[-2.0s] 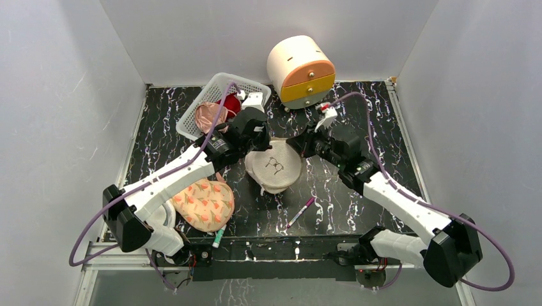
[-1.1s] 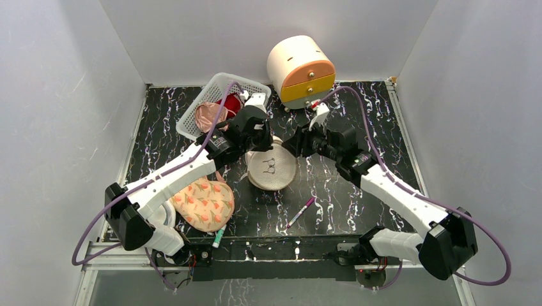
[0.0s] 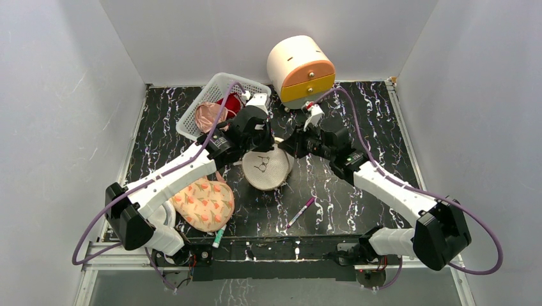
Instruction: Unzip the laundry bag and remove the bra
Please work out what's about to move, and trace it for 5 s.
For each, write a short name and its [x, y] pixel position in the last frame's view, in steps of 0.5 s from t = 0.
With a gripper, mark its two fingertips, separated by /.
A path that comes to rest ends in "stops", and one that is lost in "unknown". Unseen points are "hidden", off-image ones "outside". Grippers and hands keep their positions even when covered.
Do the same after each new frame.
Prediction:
round white mesh laundry bag: [268, 166] [277, 164] [282, 162] [283, 160] [282, 155] stops
robot's left gripper: [273, 139]/[273, 139] [269, 136]/[269, 136] [268, 138]/[268, 138] [262, 144]/[267, 145] [255, 145]/[280, 151] [271, 163]/[285, 179] [277, 165]/[282, 170] [280, 165]/[280, 165] [277, 149]/[277, 149] [279, 139]/[279, 139] [272, 141]/[272, 141]
robot's right gripper: [280, 144]/[280, 144] [296, 143]/[296, 143] [303, 142]/[303, 142] [302, 144]/[302, 144] [296, 137]/[296, 137] [296, 139]/[296, 139] [294, 139]/[294, 139] [293, 140]/[303, 139] [308, 129]/[331, 130] [285, 157]/[303, 155] [304, 155]/[316, 155]

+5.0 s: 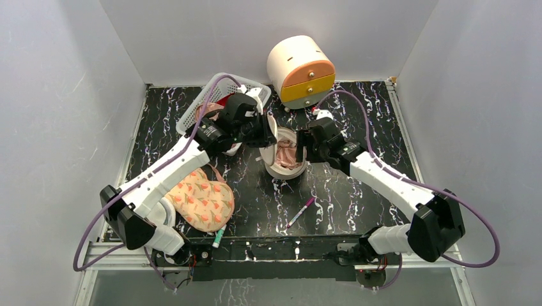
round white mesh laundry bag: [282, 150] [282, 152] [277, 158] [273, 163] [269, 166] [271, 164] [273, 162] stops
light pink satin bra: [287, 155] [288, 155] [290, 155] [289, 157] [289, 158] [289, 156] [289, 153] [291, 154] [293, 155] [296, 147] [293, 136]
robot's left gripper: [276, 140]/[276, 140] [265, 145]/[265, 145] [242, 169]/[242, 169] [235, 165]/[251, 164] [290, 157]/[297, 157] [300, 156]/[305, 156] [300, 147]/[306, 146] [305, 153]/[307, 152] [304, 145]/[304, 145] [297, 138]/[297, 138] [296, 115]/[296, 115]
robot's right gripper: [297, 155]/[314, 154] [308, 153]/[313, 153] [311, 146]/[311, 146] [311, 146]/[311, 146] [309, 146]/[309, 146] [305, 147]/[305, 147] [304, 147]/[304, 147] [304, 147]/[304, 147] [309, 149]/[309, 149] [312, 150]/[312, 150] [312, 153]/[312, 153]

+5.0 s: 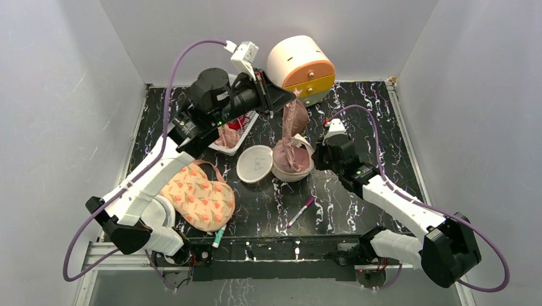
light pink satin bra: [293, 135] [284, 99] [253, 84] [223, 88] [230, 108] [228, 117] [228, 123] stops
robot's left gripper: [294, 93]/[294, 93] [286, 47]/[286, 47] [252, 44]/[252, 44] [216, 34]/[216, 34] [228, 70]/[228, 70] [215, 92]/[215, 92] [203, 107]/[216, 105] [219, 112]/[240, 109] [276, 150]/[285, 152] [300, 163]/[304, 164] [304, 166]/[312, 168]
robot's right gripper: [313, 156]/[313, 156] [314, 155]/[314, 155] [315, 157]/[315, 157] [315, 157]/[315, 157] [313, 156]/[313, 156] [308, 153]/[308, 153] [306, 155]/[306, 155] [315, 157]/[315, 157] [320, 168]/[320, 168] stops

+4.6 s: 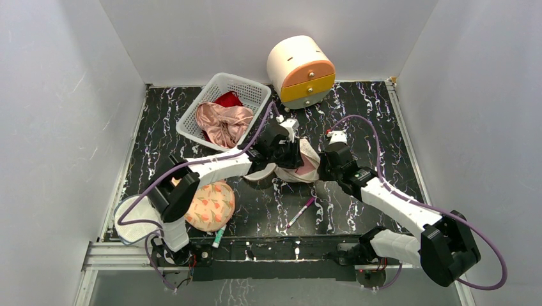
round white mesh laundry bag: [283, 161] [283, 162] [283, 163] [284, 162] [281, 164] [280, 165] [280, 165] [280, 165] [279, 166] [277, 170] [278, 172]
mauve bra with black straps: [300, 164] [299, 165] [298, 166] [296, 164] [295, 166] [295, 167] [295, 167] [296, 167] [296, 166] [296, 164] [299, 151]
robot's left gripper: [300, 163]/[303, 164] [304, 166]/[312, 167] [304, 167]/[317, 169] [309, 167]/[311, 167] [305, 159]/[305, 159] [304, 165]/[306, 165] [304, 166]/[310, 167] [308, 164]/[312, 164] [307, 162]/[307, 162] [301, 162]/[301, 162] [304, 152]/[304, 152]

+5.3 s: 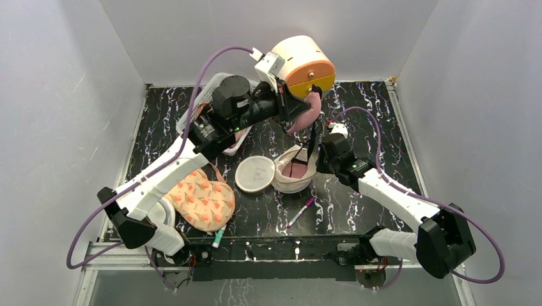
round white mesh laundry bag: [278, 171] [282, 168] [283, 167] [283, 167] [283, 167] [283, 167] [284, 165] [299, 162] [303, 161] stops
mauve bra with black straps: [303, 130] [297, 102] [276, 79] [245, 60] [224, 67] [221, 83] [223, 98] [224, 105] stops
robot's left gripper: [310, 103]/[310, 103] [294, 51]/[294, 51] [278, 24]/[278, 24] [235, 3]/[235, 3] [217, 24]/[217, 24] [224, 56]/[224, 56] [223, 94]/[226, 94] [220, 108]/[242, 104] [258, 149]/[280, 152] [261, 171]/[273, 173] [262, 170]/[269, 171]
robot's right gripper: [317, 163]/[317, 163] [319, 162]/[319, 162] [320, 161]/[320, 161] [321, 160]/[321, 160] [321, 160]/[321, 160] [321, 160]/[321, 160] [324, 152]/[324, 152] [343, 148]/[343, 148] [332, 143]/[353, 148] stops

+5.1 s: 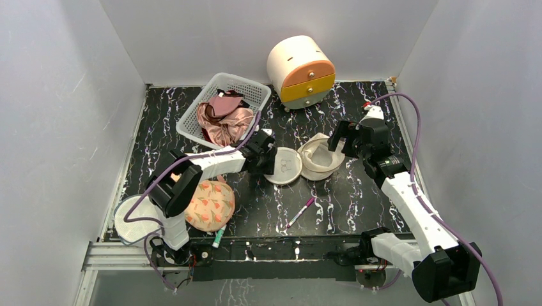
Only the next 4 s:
round white mesh laundry bag: [304, 161] [297, 171] [279, 159] [278, 156] [283, 161] [287, 167] [292, 171] [288, 170] [287, 169]
robot's left gripper: [262, 170]/[270, 171] [254, 167]/[254, 167] [244, 131]/[244, 131] [250, 125]/[250, 125] [272, 136]/[272, 136] [293, 157]/[293, 157] [307, 182]/[307, 182] [287, 155]/[307, 163] [166, 72]/[193, 66]
robot's right gripper: [330, 140]/[352, 144] [328, 141]/[351, 144] [310, 153]/[329, 153] [286, 173]/[296, 173] [303, 137]/[324, 142] [363, 113]/[386, 122] [353, 115]/[378, 122] [344, 117]/[369, 122] [335, 110]/[362, 112]

